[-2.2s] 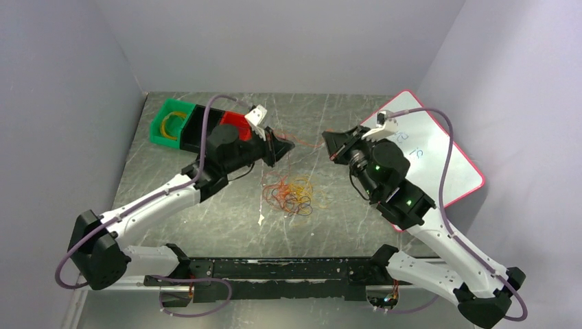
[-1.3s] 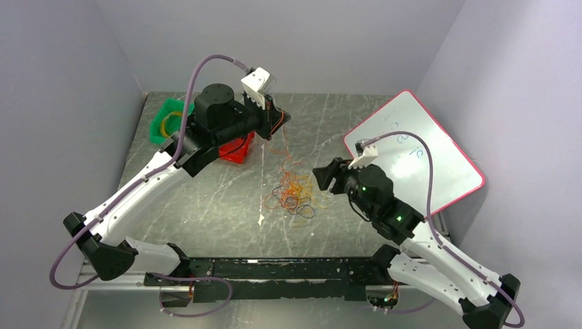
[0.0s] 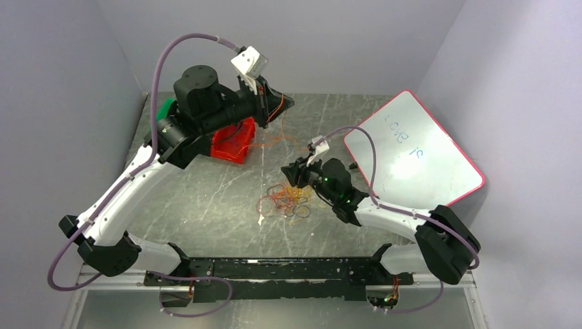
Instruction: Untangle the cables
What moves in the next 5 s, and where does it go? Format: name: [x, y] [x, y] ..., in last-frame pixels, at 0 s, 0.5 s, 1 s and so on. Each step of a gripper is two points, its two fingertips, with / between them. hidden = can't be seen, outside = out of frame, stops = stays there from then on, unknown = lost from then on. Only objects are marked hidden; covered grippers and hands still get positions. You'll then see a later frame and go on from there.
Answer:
orange cable: [268, 129] [251, 124] [234, 119] [216, 109] [204, 115] [198, 118] [197, 120] [197, 122] [198, 122] stops
robot's left gripper: [294, 101]/[295, 101] [285, 78]/[285, 78] [248, 77]/[248, 77] [208, 78]/[209, 78] [185, 83]/[186, 83] [182, 83]/[183, 83] [182, 87]/[182, 87] [183, 92]/[183, 92] [189, 100]/[195, 102] [193, 110]/[203, 112] [183, 115]/[194, 116]
robot's right gripper: [282, 167]/[289, 164] [292, 185]/[299, 182] [298, 184]/[306, 180] [300, 188]/[310, 184] [302, 191]/[312, 187] stops

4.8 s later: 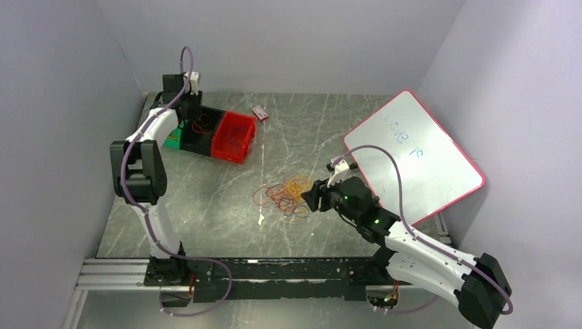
orange cable: [198, 126] [198, 126] [202, 127] [216, 129] [224, 131] stops
orange cable: [286, 195] [286, 195] [286, 195] [286, 195] [286, 195] [286, 195] [289, 190] [290, 185] [290, 182] [291, 179] [296, 169]
green bin: [172, 125] [172, 125] [174, 128] [184, 135] [191, 138] stops
black bin: [202, 130] [202, 130] [205, 132] [218, 135] [225, 136] stops
red bin: [233, 137] [233, 137] [237, 137] [251, 136] [258, 135] stops
robot's left gripper: [189, 113]/[200, 114] [175, 119]/[196, 118] [187, 130]/[207, 128] [203, 139]/[223, 137] [190, 135]/[213, 133] [195, 155]/[217, 152] [209, 159]/[230, 161] [252, 164]/[267, 173] [281, 164]/[295, 180] [293, 166]/[303, 178] [295, 185]/[297, 187]
robot's right gripper: [302, 194]/[313, 189] [302, 194]/[313, 189] [303, 195]/[314, 189] [304, 195]/[315, 190] [307, 189]/[321, 187] [302, 188]/[309, 186] [299, 175]/[299, 175] [297, 165]/[297, 165] [294, 168]/[294, 168] [292, 163]/[292, 163] [301, 150]/[301, 150]

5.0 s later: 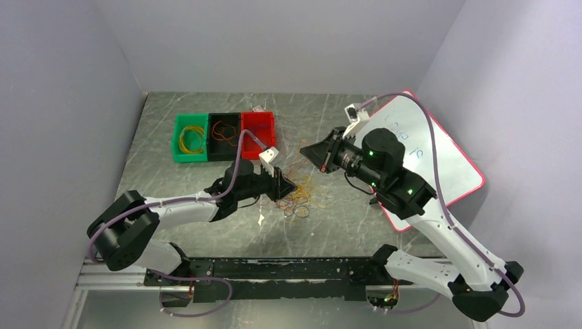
orange cable: [296, 168] [305, 152] [315, 140] [318, 146] [311, 158] [300, 161] [294, 163] [292, 165] [277, 155] [248, 137] [229, 130]
robot's left gripper: [295, 185]/[297, 187] [294, 193]/[296, 194] [290, 198]/[292, 199] [279, 169]/[287, 177] [279, 152]/[287, 164] [288, 156]/[295, 170] [294, 156]/[299, 167] [296, 161]/[296, 162] [288, 157]/[289, 157] [251, 124]/[251, 124] [217, 95]/[218, 95]
robot's right gripper: [302, 149]/[302, 149] [317, 129]/[317, 129] [338, 115]/[338, 115] [338, 128]/[338, 128] [320, 138]/[320, 138] [302, 141]/[302, 141] [294, 142]/[294, 142] [295, 143]/[295, 143] [298, 142]/[305, 140] [304, 147]/[313, 144] [303, 158]/[312, 154]

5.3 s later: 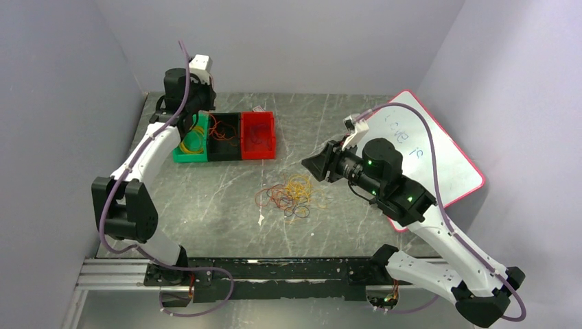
orange cable: [216, 125] [220, 131] [223, 137] stops
robot's left gripper: [215, 94]/[215, 94] [221, 101]/[221, 101] [228, 121]/[228, 121] [233, 136]/[233, 136] [231, 139]/[235, 139] [223, 123]/[233, 124] [211, 109]/[223, 110] [203, 128]/[217, 129] [207, 154]/[222, 155] [211, 158]/[225, 160] [211, 158]/[225, 161]
robot's right gripper: [303, 160]/[313, 157] [303, 163]/[312, 159] [302, 164]/[312, 160] [302, 164]/[312, 160] [302, 164]/[312, 160] [300, 167]/[310, 164] [307, 167]/[319, 165] [307, 179]/[320, 175] [309, 182]/[322, 177] [308, 180]/[317, 176] [310, 166]/[310, 166]

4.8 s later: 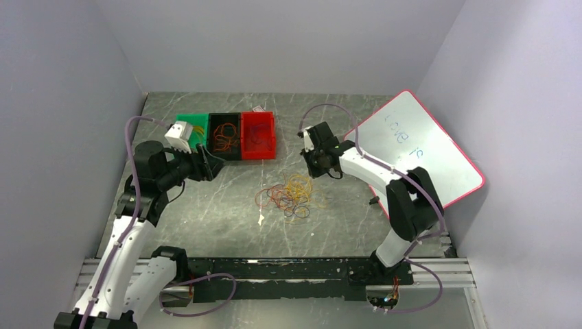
yellow cable: [299, 187] [298, 175] [296, 164] [296, 157] [296, 157] [297, 157] [296, 164] [289, 166] [288, 160] [279, 143] [265, 119]
robot's left gripper: [211, 158]/[225, 161] [219, 152]/[232, 156] [261, 155]/[272, 164] [279, 157]/[289, 165] [294, 166]/[302, 173] [307, 176]/[312, 179] [304, 164]/[305, 164] [301, 135]/[301, 135] [300, 127]/[301, 127] [300, 116]/[300, 116] [286, 76]/[287, 76]
robot's right gripper: [310, 174]/[311, 174] [307, 149]/[307, 149] [304, 135]/[304, 135] [306, 120]/[306, 120] [304, 121]/[304, 121] [305, 122]/[305, 122] [320, 135]/[322, 135] [307, 167]/[315, 162] [291, 165]/[300, 155] [279, 159]/[288, 151] [278, 173]/[283, 170]

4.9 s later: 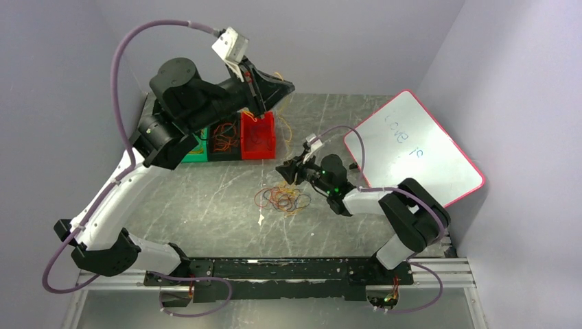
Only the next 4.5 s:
yellow cable: [276, 121] [236, 115] [225, 121] [190, 124] [179, 123] [184, 125] [185, 128] [186, 129] [190, 133] [190, 136]
robot's left gripper: [293, 85]/[294, 85] [255, 51]/[255, 51] [233, 66]/[234, 66] [199, 74]/[199, 74] [181, 79]/[182, 79] [183, 78]/[183, 78] [186, 84]/[186, 84] [191, 91]/[191, 91] [199, 102]/[200, 102] [199, 114]/[199, 114]
robot's right gripper: [276, 167]/[283, 163] [284, 193]/[290, 190] [286, 189]/[293, 184] [293, 185]/[301, 179] [295, 188]/[303, 182] [295, 190]/[302, 183] [295, 191]/[303, 184] stops

